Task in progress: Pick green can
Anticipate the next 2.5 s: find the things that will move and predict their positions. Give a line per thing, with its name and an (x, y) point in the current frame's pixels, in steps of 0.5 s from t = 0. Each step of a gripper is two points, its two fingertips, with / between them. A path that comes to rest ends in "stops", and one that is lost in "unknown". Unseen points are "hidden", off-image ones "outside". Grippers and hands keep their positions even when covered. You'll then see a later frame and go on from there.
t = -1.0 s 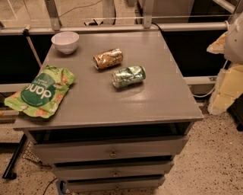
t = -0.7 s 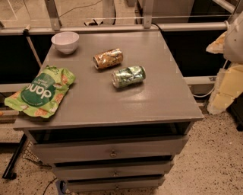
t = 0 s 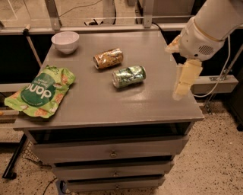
robot gripper: (166, 50)/(176, 98) (150, 50)/(163, 95) (135, 50)/(150, 92) (125, 53)/(139, 89) (124, 63)/(134, 88) (123, 70)/(131, 87)

